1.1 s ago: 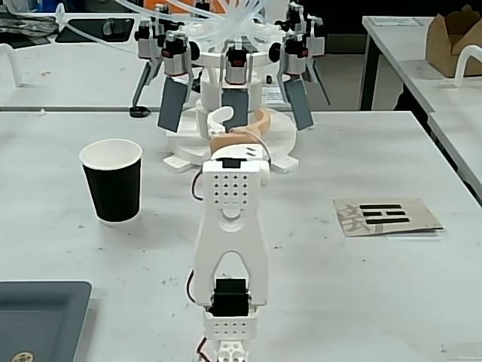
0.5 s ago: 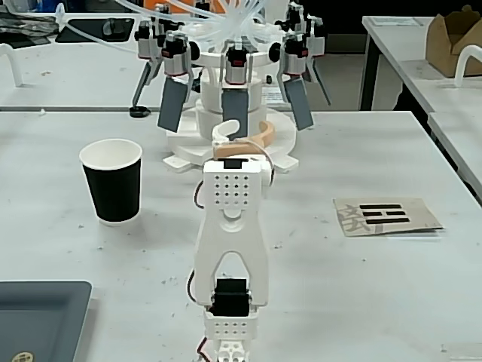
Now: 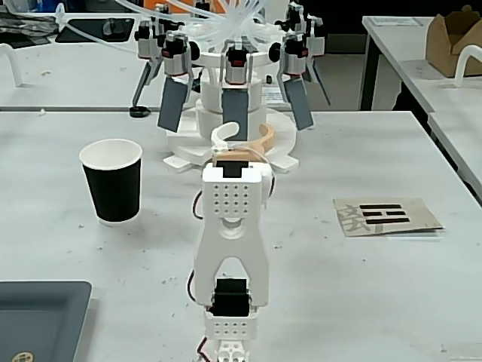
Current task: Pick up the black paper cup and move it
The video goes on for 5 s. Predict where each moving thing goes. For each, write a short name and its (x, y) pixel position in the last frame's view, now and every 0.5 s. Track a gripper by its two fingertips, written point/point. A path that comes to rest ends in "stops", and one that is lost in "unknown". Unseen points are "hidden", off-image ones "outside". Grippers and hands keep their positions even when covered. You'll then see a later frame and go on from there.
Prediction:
robot gripper: (236, 126)/(262, 127) (233, 139)/(262, 141) (230, 151)/(262, 155) (227, 164)/(262, 169) (192, 173)/(250, 177) (138, 185)/(221, 174) (97, 197)/(193, 168) (78, 191)/(173, 160) (66, 186)/(156, 155) (56, 179)/(146, 148) (52, 175)/(139, 147)

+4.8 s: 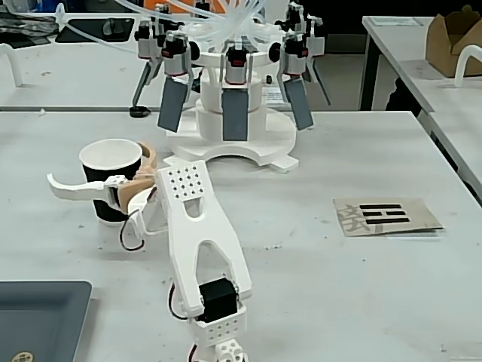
black paper cup: (112, 181) (112, 181) (112, 181) (120, 177) (123, 176) (129, 170) (143, 167) (170, 164) (203, 161) (230, 156) (233, 142)
robot gripper: (50, 176)/(139, 145) (56, 173)/(139, 151) (75, 164)/(139, 152) (93, 160)/(139, 153) (96, 158)/(142, 152) (99, 156)/(148, 146) (114, 153)/(163, 143) (142, 149)/(190, 139) (176, 145)/(224, 137) (207, 137)/(253, 134) (212, 123)/(255, 121)

